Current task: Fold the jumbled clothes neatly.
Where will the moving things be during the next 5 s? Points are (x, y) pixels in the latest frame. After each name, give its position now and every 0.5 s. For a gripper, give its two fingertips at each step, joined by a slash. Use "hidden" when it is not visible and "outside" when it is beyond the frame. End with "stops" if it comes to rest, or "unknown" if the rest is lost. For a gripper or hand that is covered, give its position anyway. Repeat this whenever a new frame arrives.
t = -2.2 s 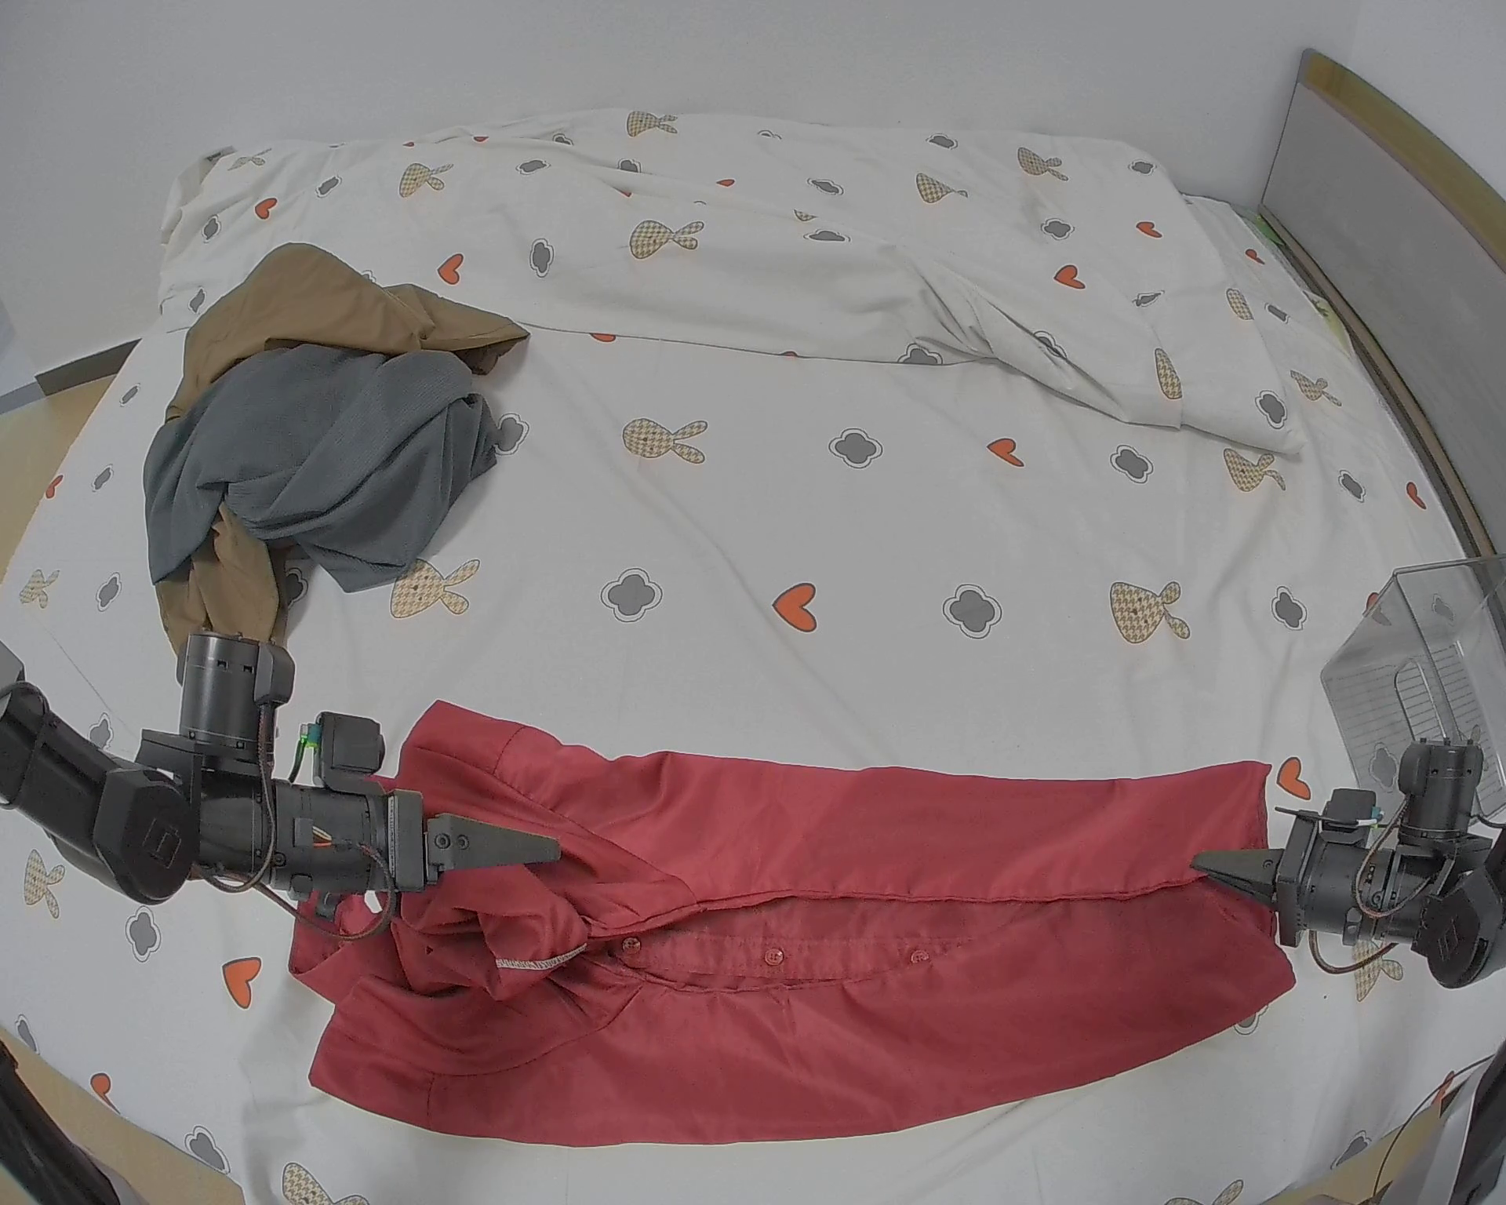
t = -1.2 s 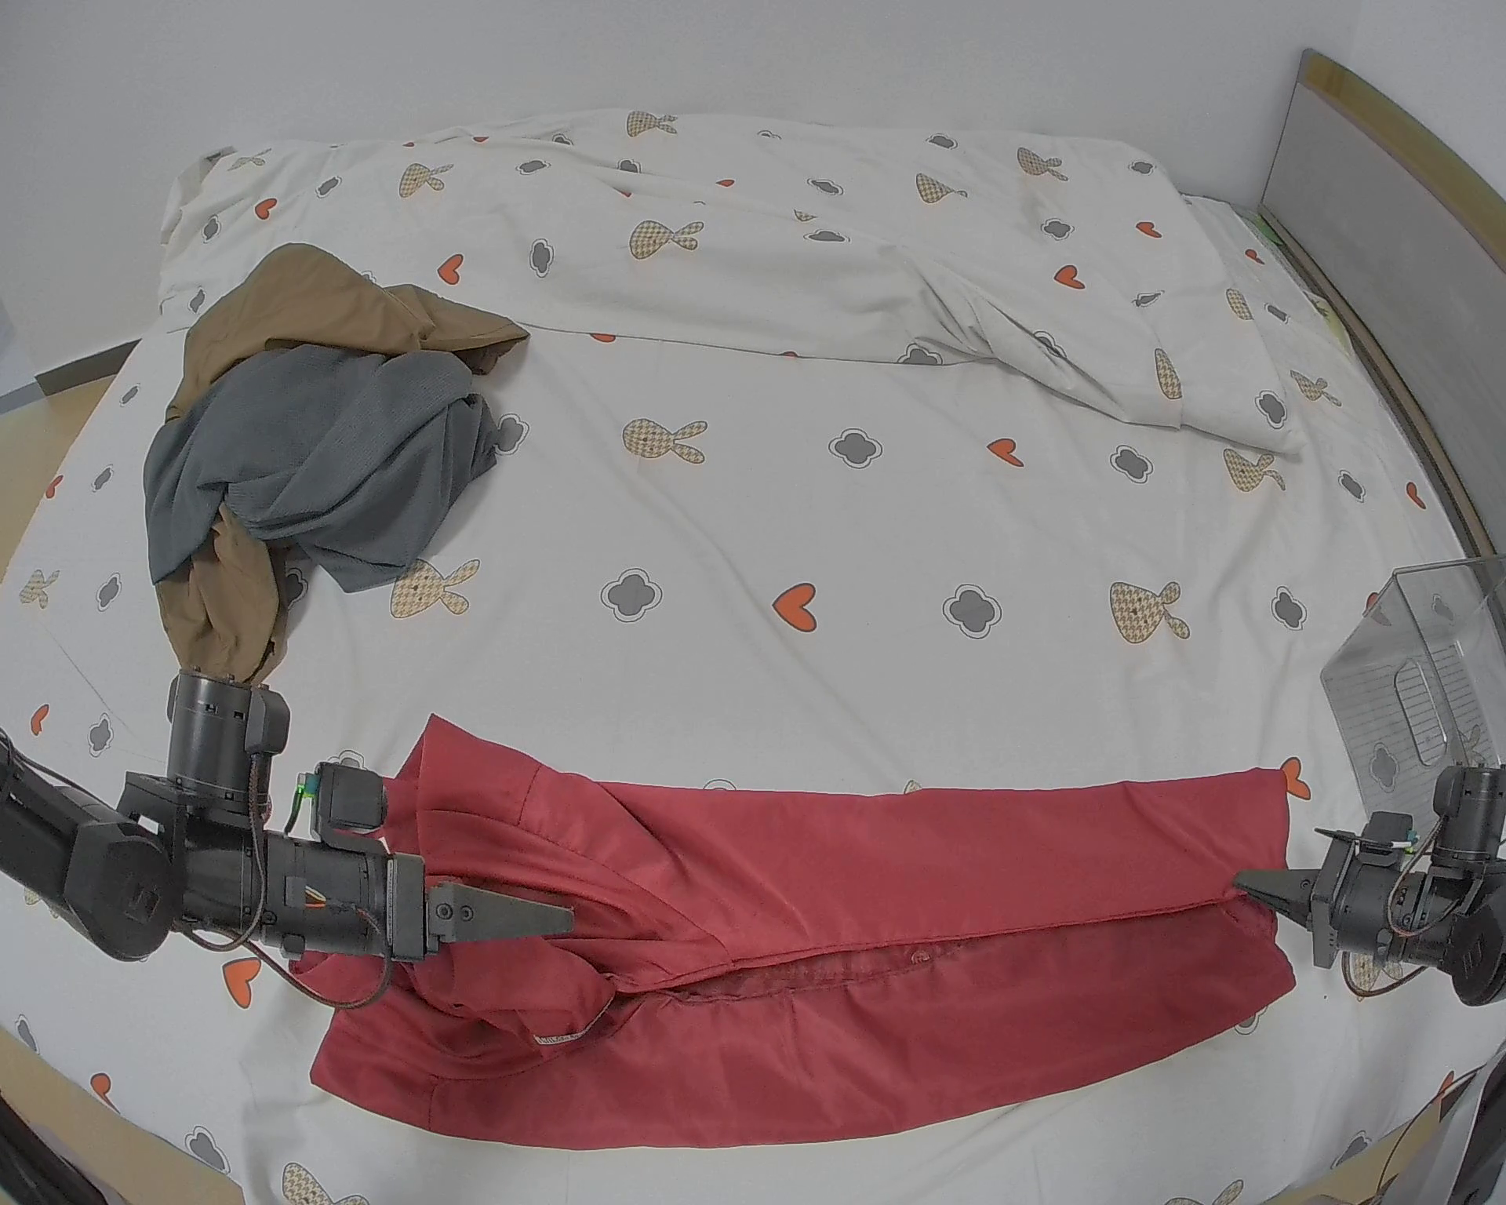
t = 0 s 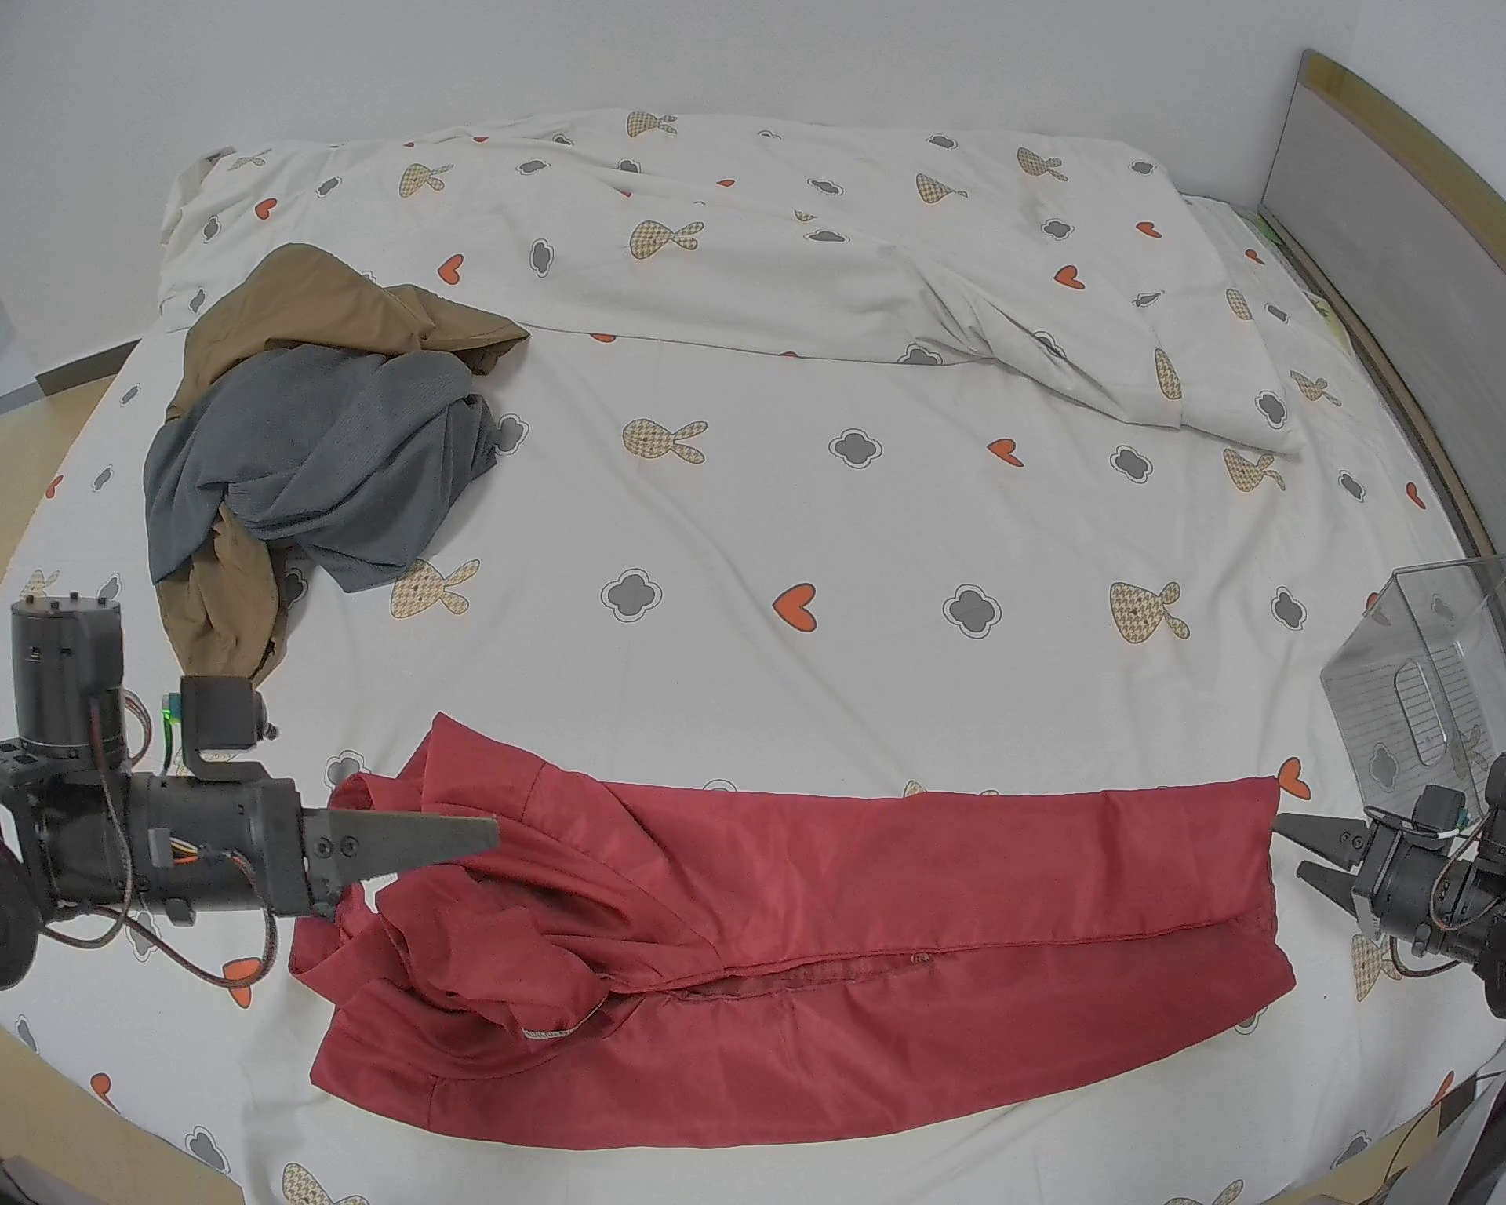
red jacket: (760, 946) (760, 946) (760, 946) (760, 945) (762, 936) (771, 910) (781, 898) (793, 906) (805, 914) stops
robot's left gripper: (441, 816)/(491, 822) (365, 736)/(387, 746) (342, 723)/(355, 742) (354, 748)/(372, 776) (381, 787)/(406, 846) (383, 791)/(409, 850) (387, 799)/(414, 857) (390, 806)/(417, 868) stops
robot's right gripper: (1277, 821)/(1302, 870) (1272, 845)/(1319, 867) (1207, 895)/(1271, 901) (1235, 884)/(1296, 898) (1232, 887)/(1293, 900) (1238, 868)/(1298, 883) (1241, 865)/(1301, 881) (1257, 837)/(1308, 859) (1242, 857)/(1275, 882) (1235, 811)/(1257, 853) (1245, 782)/(1263, 828)

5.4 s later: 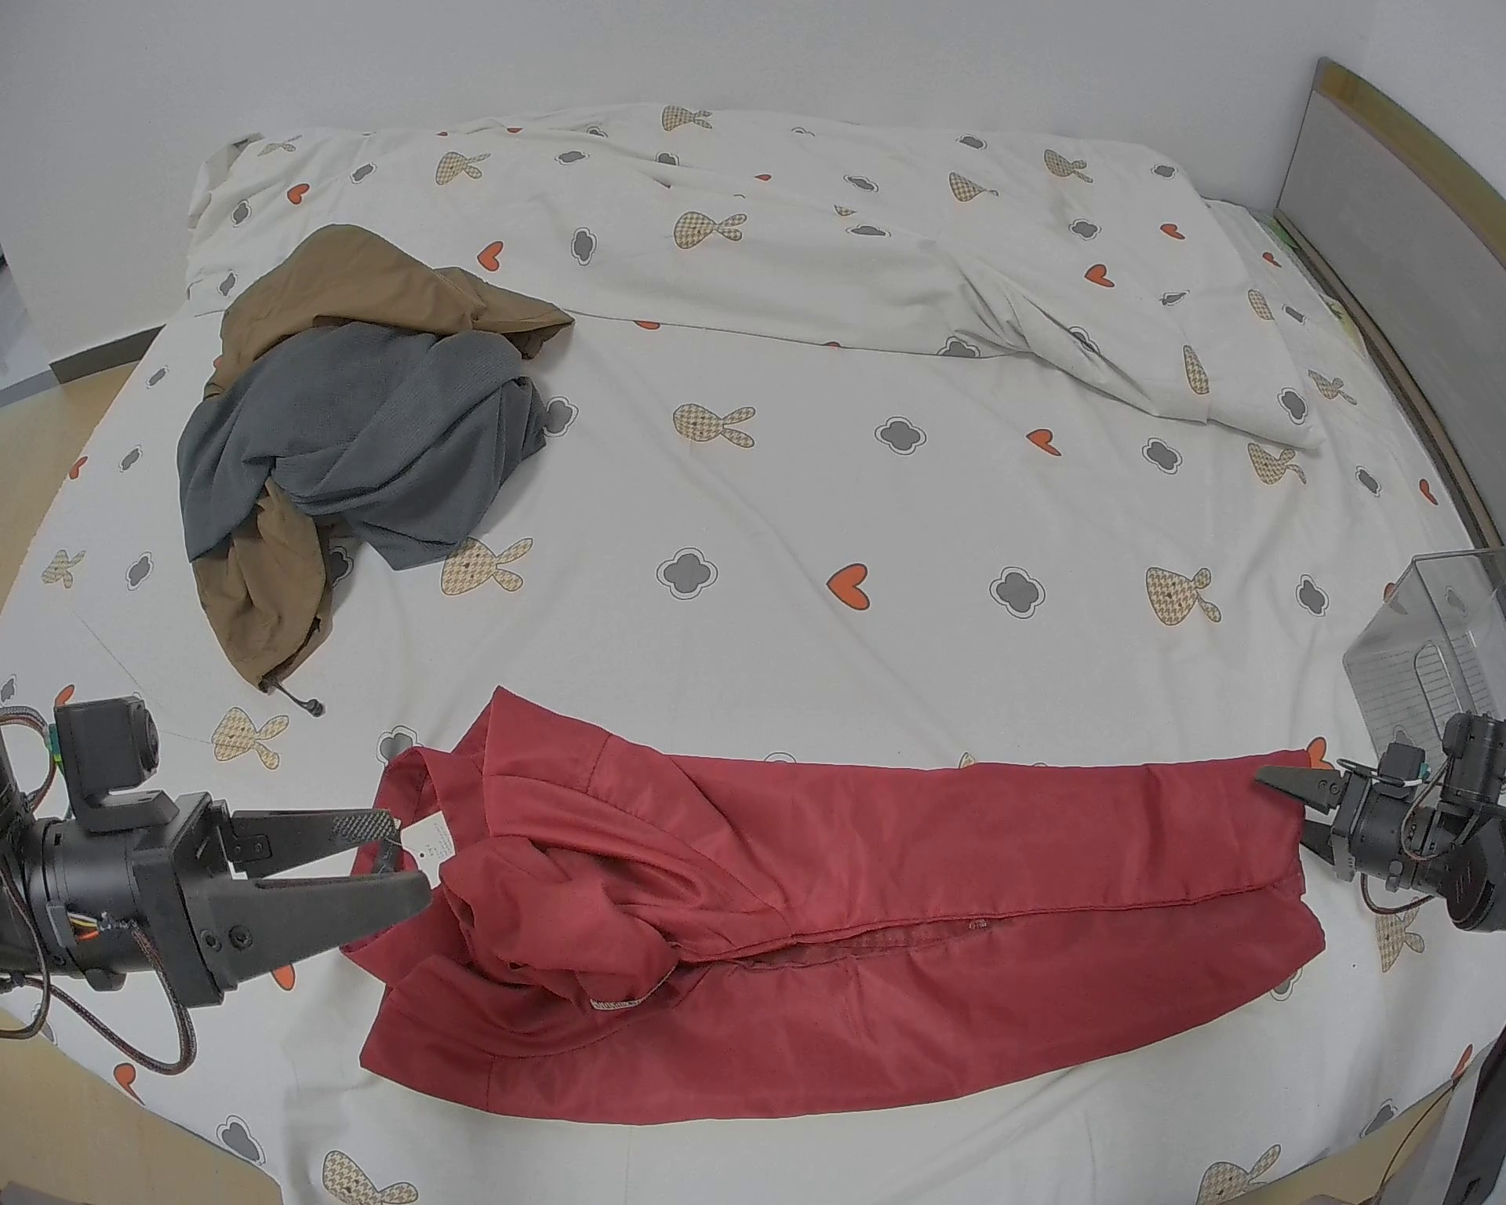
red jacket: (807, 920) (807, 920) (807, 922) (807, 926) (807, 931) (808, 935) (812, 936) (814, 936) (820, 931) (835, 922) (852, 914)
robot's left gripper: (390, 812)/(417, 875) (396, 817)/(424, 881) (396, 818)/(423, 882) (405, 828)/(432, 897) (409, 835)/(437, 906) (412, 837)/(439, 909) (412, 836)/(439, 907) (413, 839)/(441, 911) (408, 824)/(444, 908) (357, 771)/(430, 829) (322, 744)/(426, 779)
robot's right gripper: (1260, 773)/(1278, 821) (1273, 780)/(1291, 828) (1265, 786)/(1285, 832) (1209, 821)/(1231, 863) (1212, 850)/(1233, 896) (1208, 861)/(1229, 904) (1223, 851)/(1234, 876) (1249, 830)/(1250, 833) (1234, 780)/(1234, 784) (1262, 715)/(1265, 719) (1194, 677)/(1200, 678)

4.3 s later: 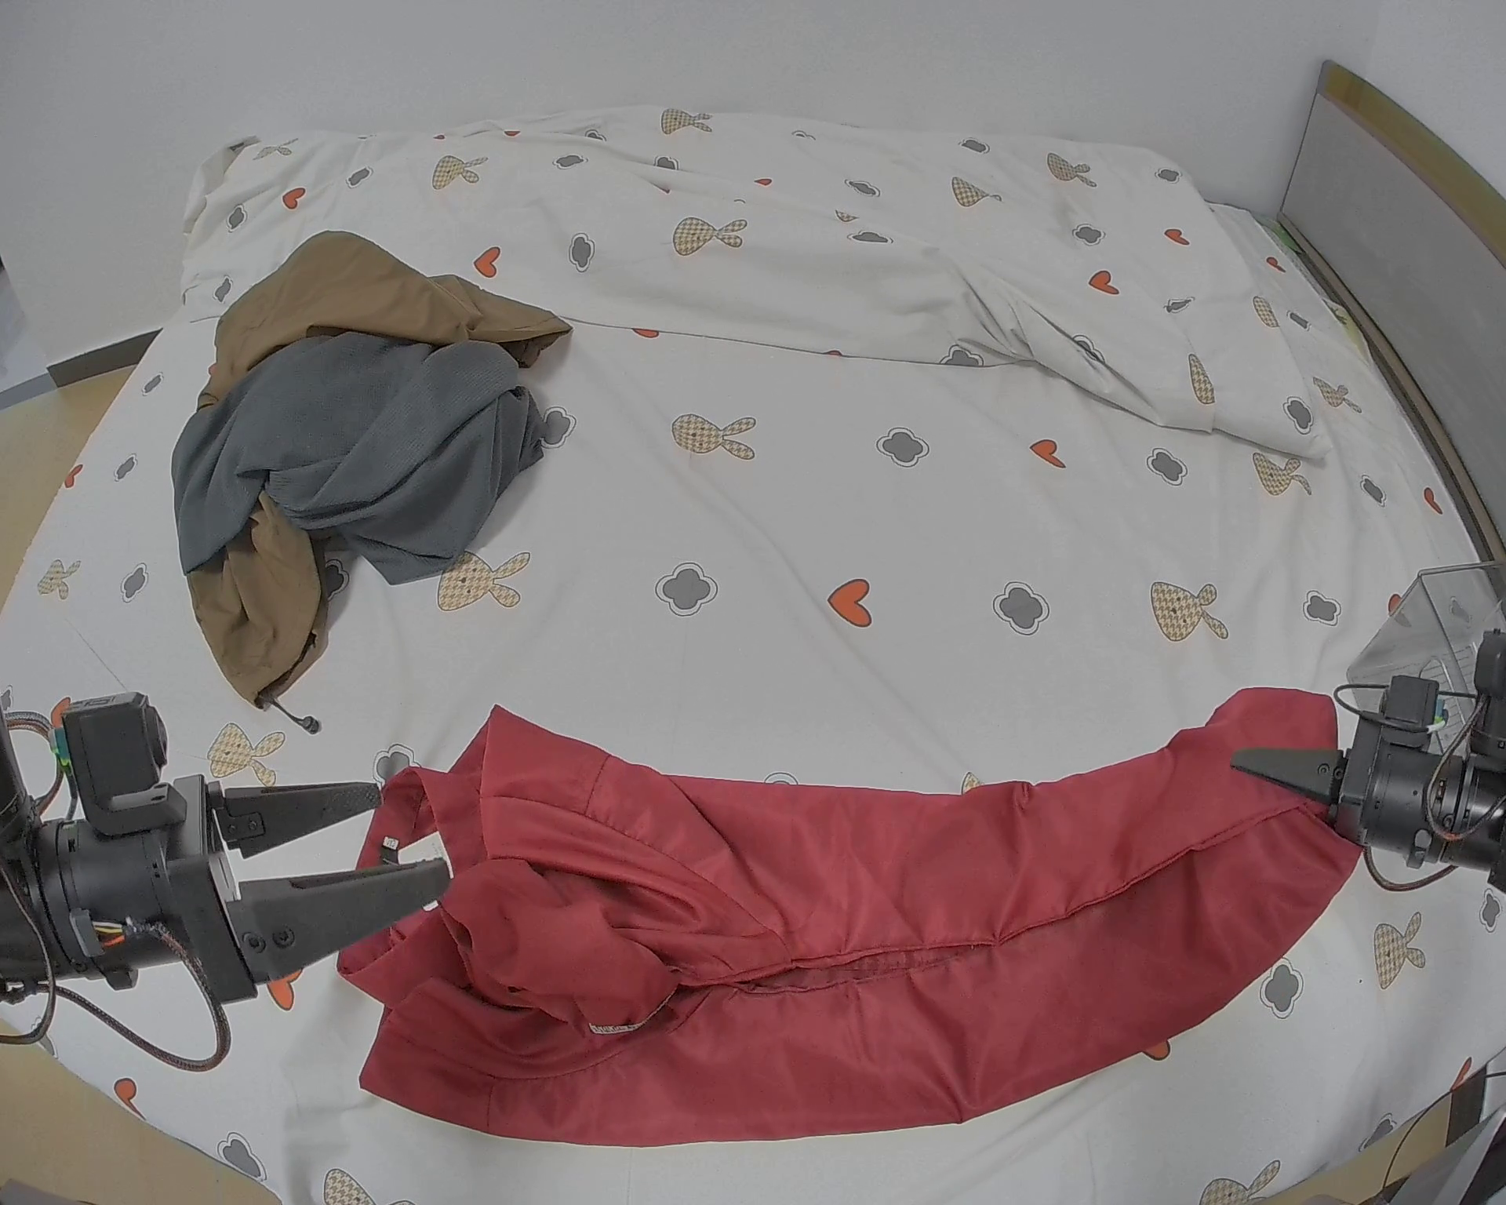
red jacket: (828, 925) (845, 917) (862, 910) (879, 903) (894, 901) (885, 883) (842, 887) (833, 897) (838, 920) (838, 937) (842, 944)
robot's left gripper: (378, 785)/(438, 859) (322, 746)/(420, 781) (328, 747)/(435, 782) (339, 758)/(447, 793) (348, 764)/(457, 801) (348, 768)/(457, 805) (363, 777)/(473, 818) (369, 790)/(479, 834) (370, 792)/(480, 837) (376, 797)/(486, 845) (384, 807)/(494, 858)
robot's right gripper: (1238, 758)/(1239, 762) (1244, 672)/(1250, 675) (1259, 703)/(1265, 704) (1365, 720)/(1371, 722) (1386, 701)/(1392, 703) (1165, 686)/(1171, 688) (1014, 698)/(1022, 699) (939, 726)/(949, 726) (858, 774)/(870, 774) (766, 833)/(848, 825) (558, 883)/(739, 858)

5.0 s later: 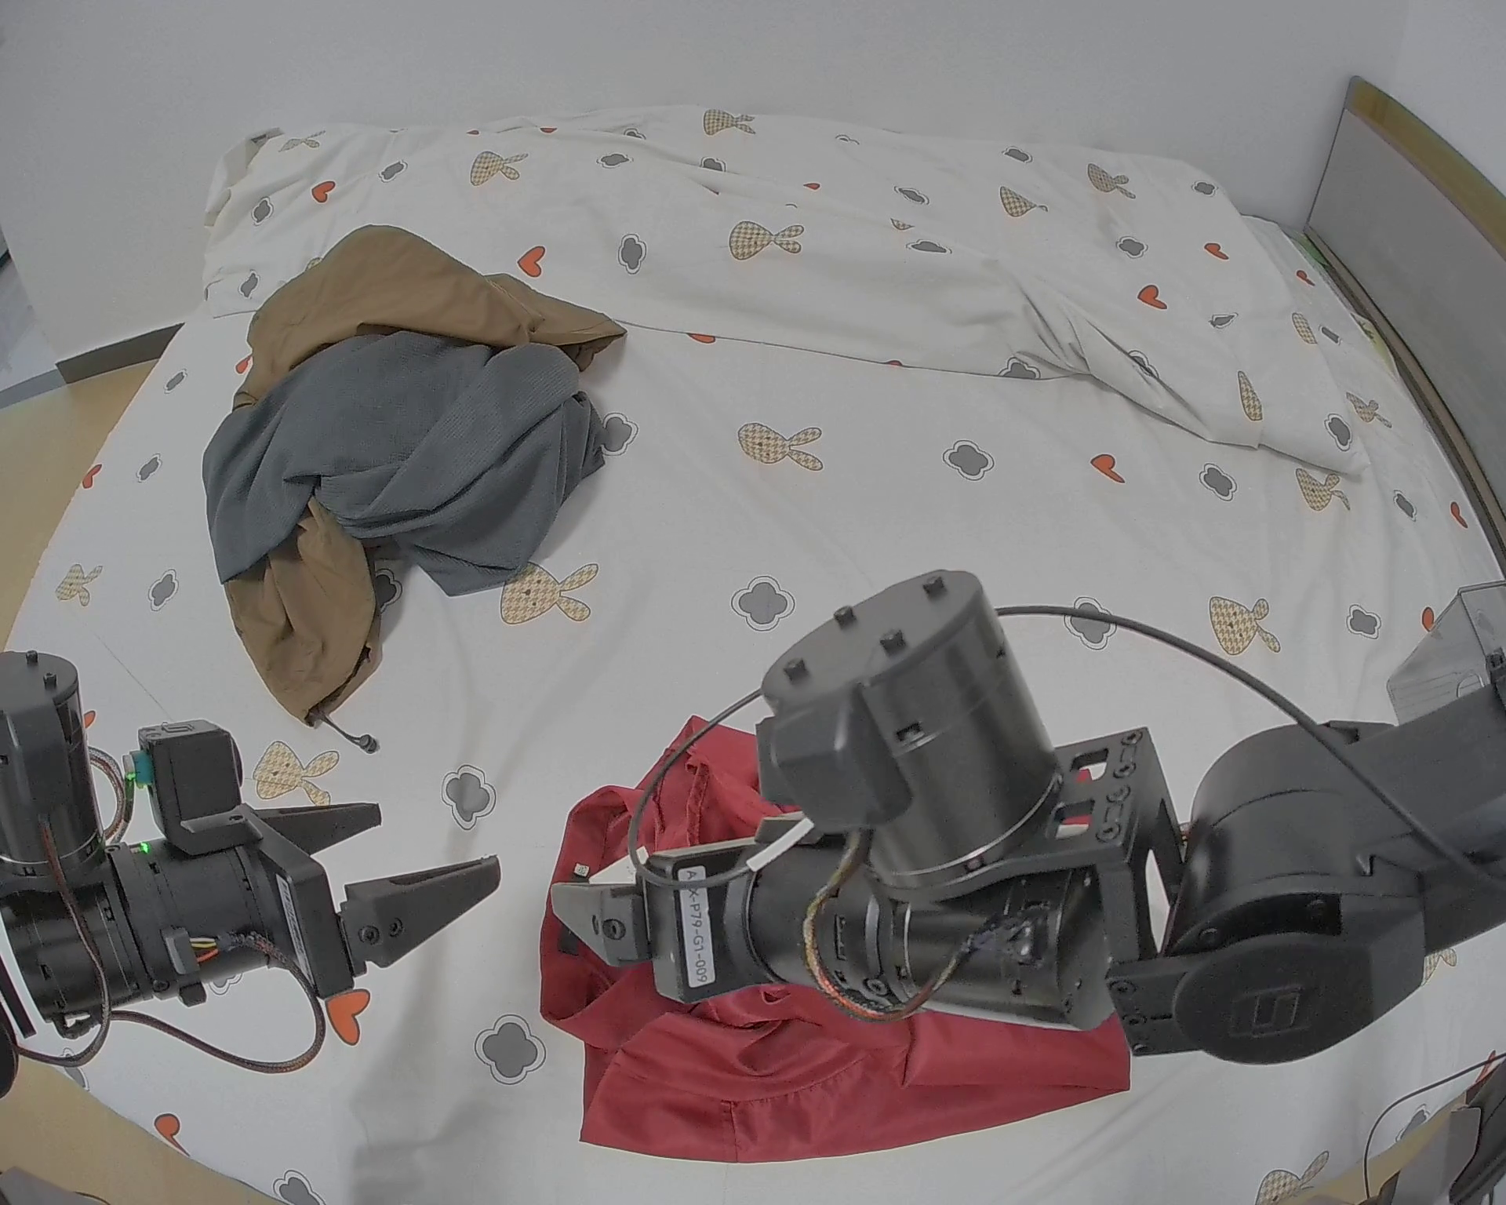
robot's left gripper: (384, 807)/(494, 858) (395, 818)/(507, 872) (397, 816)/(509, 871) (395, 817)/(507, 872) (513, 851)/(619, 911) (632, 929)/(716, 980) (641, 915)/(726, 952) (695, 919)/(711, 925) (631, 915)/(635, 917) (586, 951)/(590, 953) (567, 923)/(571, 924)
robot's right gripper: (558, 883)/(739, 858) (707, 769)/(874, 769) (635, 981)/(804, 941) (495, 1063)/(662, 1019) (727, 821)/(888, 821) (1128, 723)/(1214, 768) (1293, 665)/(1333, 732) (1308, 662)/(1342, 731) (1305, 672)/(1339, 739) (1298, 686)/(1330, 750) (1294, 697)/(1326, 759)

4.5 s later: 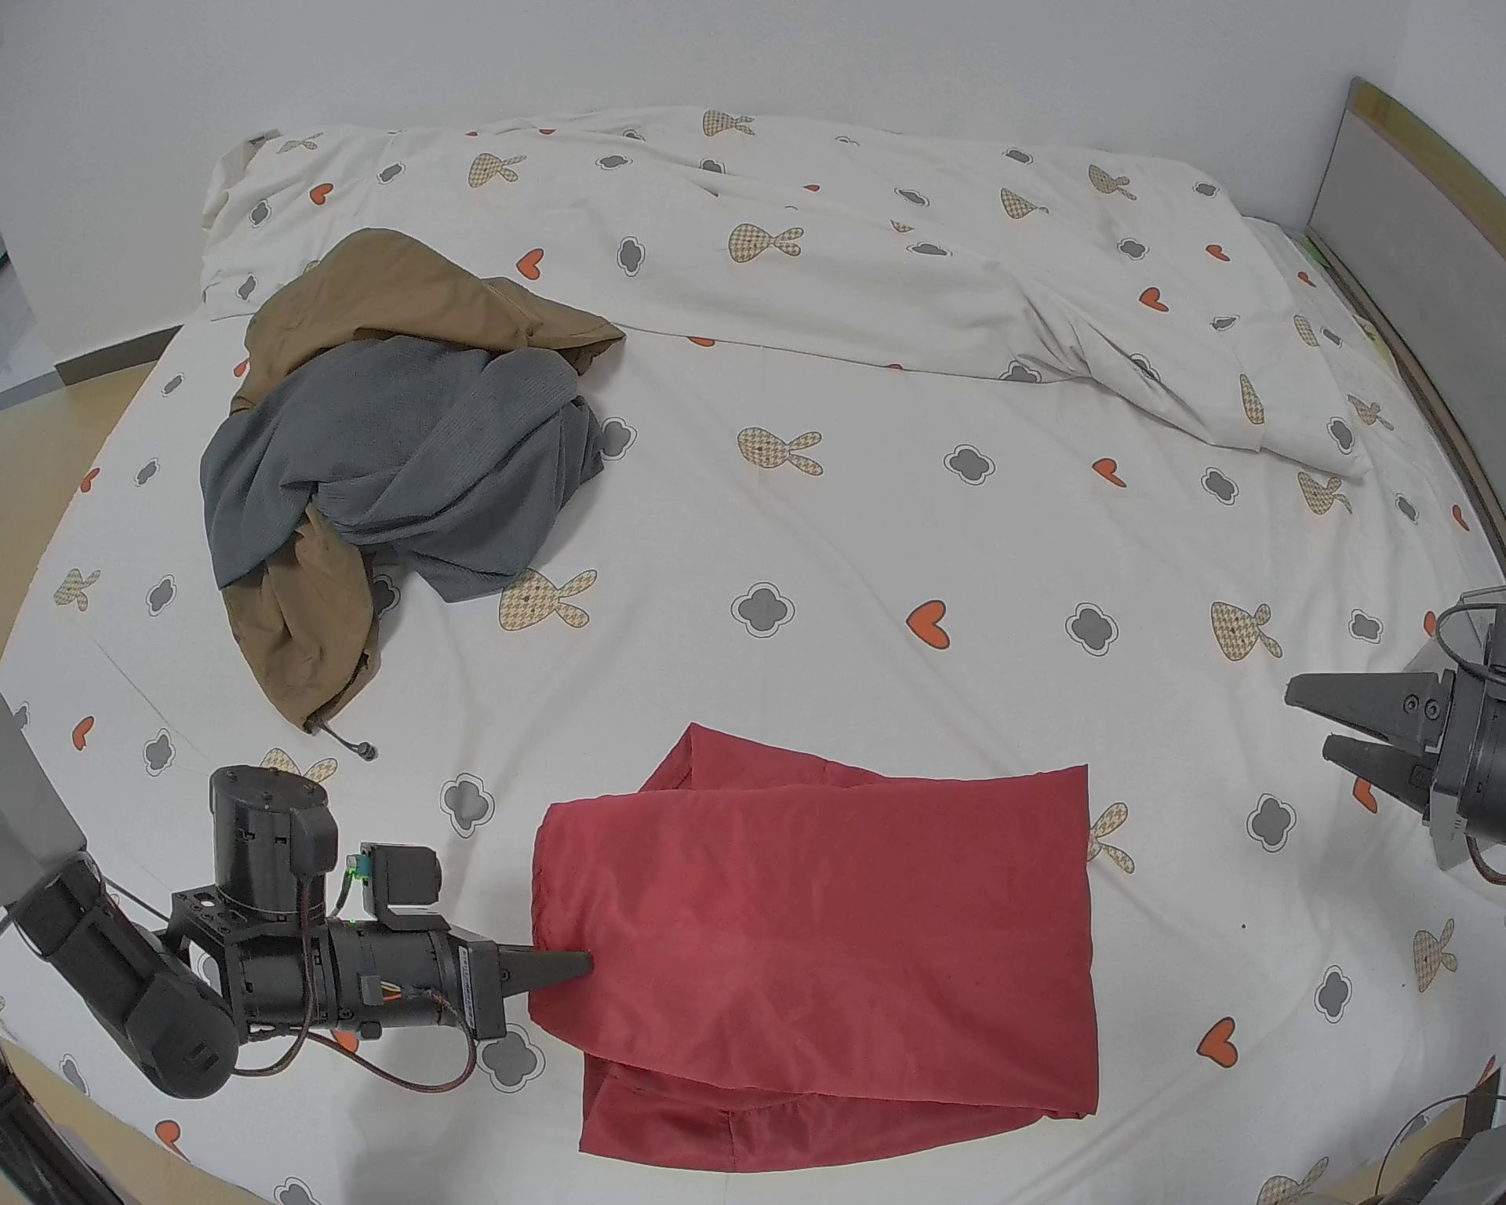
robot's left gripper: (586, 951)/(590, 953) (567, 923)/(571, 924) (551, 919)/(555, 921) (571, 941)/(584, 948) (532, 914)/(624, 954) (404, 826)/(510, 841) (450, 804)/(528, 811) (612, 864)/(709, 893) (664, 925)/(764, 952) (643, 1006)/(741, 1035) (640, 982)/(737, 1014)
robot's right gripper: (1298, 686)/(1330, 750) (1294, 697)/(1326, 759) (1285, 710)/(1320, 770) (1282, 713)/(1317, 773) (1280, 716)/(1316, 775) (1173, 817)/(1226, 854) (1075, 894)/(1125, 902) (1039, 829)/(1073, 842) (884, 910)/(937, 914) (878, 964)/(936, 970) (887, 956)/(945, 963)

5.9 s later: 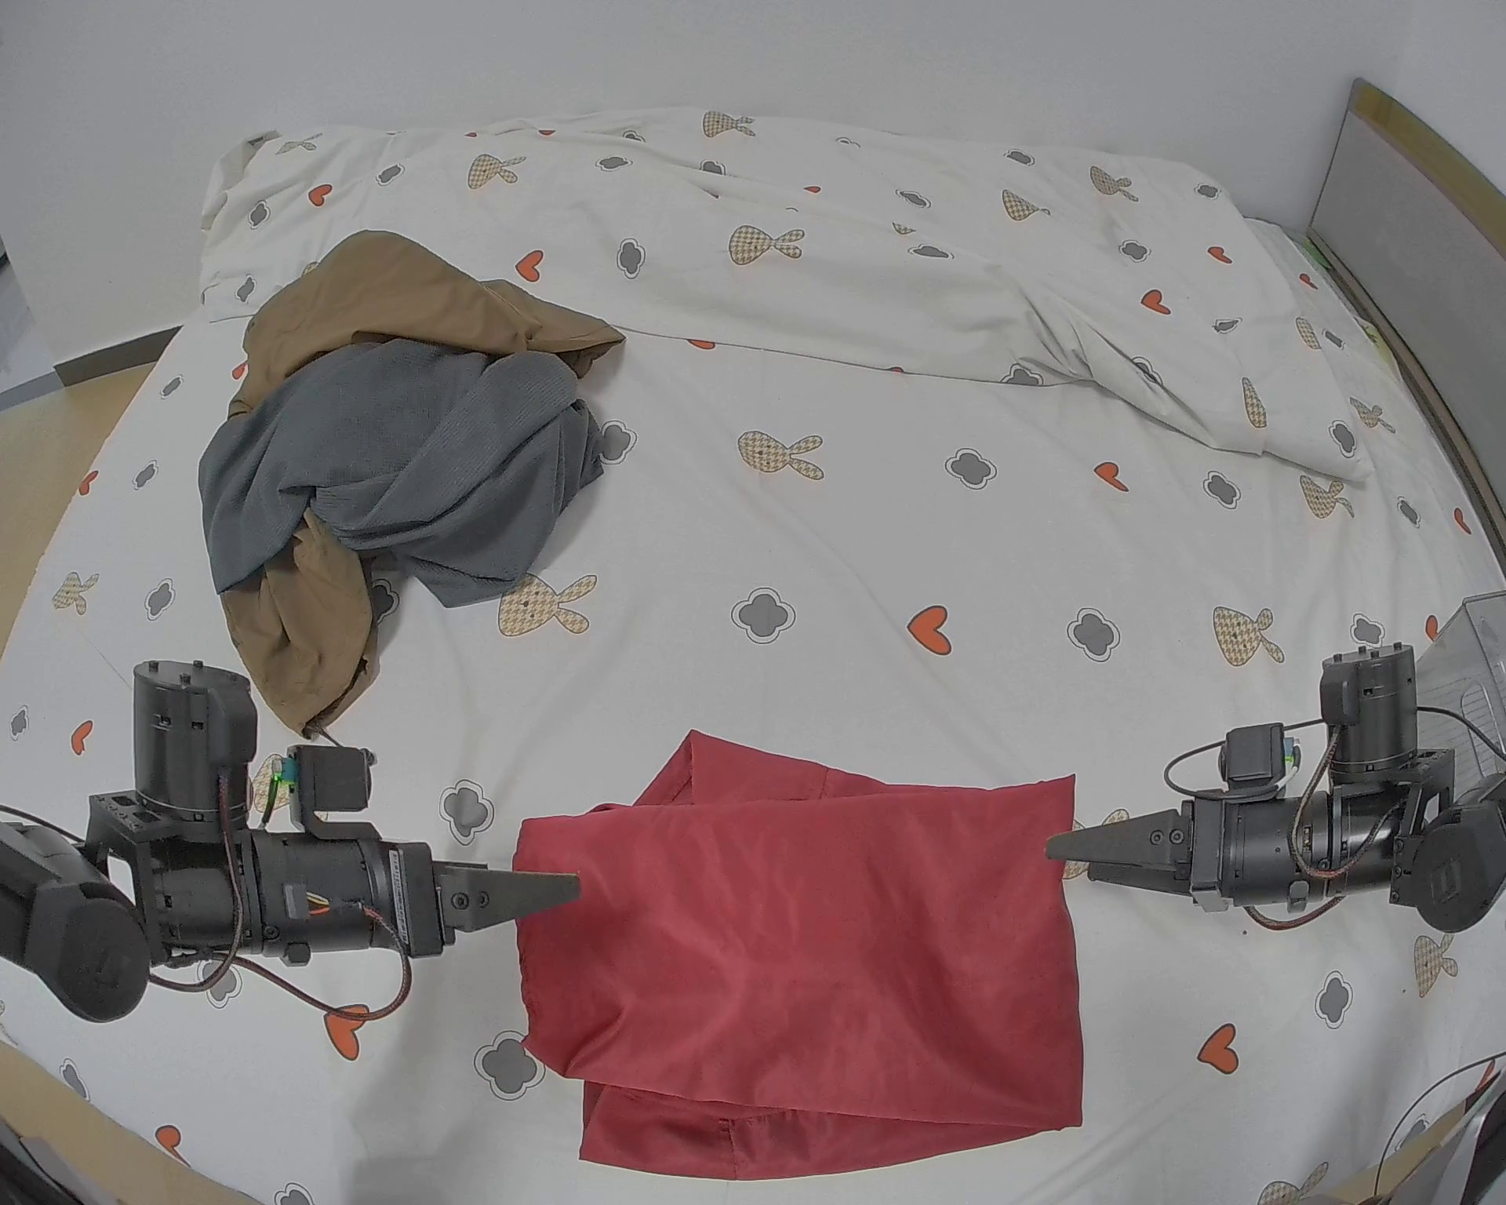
robot's left gripper: (491, 864)/(576, 875) (515, 900)/(601, 913) (545, 902)/(625, 923) (569, 928)/(644, 953) (600, 949)/(675, 981) (603, 924)/(679, 964) (548, 921)/(643, 947) (549, 928)/(644, 956) (547, 928)/(645, 969) (565, 925)/(644, 956) (562, 942)/(622, 958)
robot's right gripper: (1051, 845)/(1092, 871) (1053, 870)/(1098, 895) (1042, 879)/(1088, 891) (1002, 915)/(1049, 918) (980, 935)/(1028, 933) (985, 932)/(1032, 931) (986, 931)/(1033, 932) (987, 932)/(1035, 934) (988, 932)/(1035, 935) (989, 933)/(1037, 935) (992, 924)/(1035, 918)

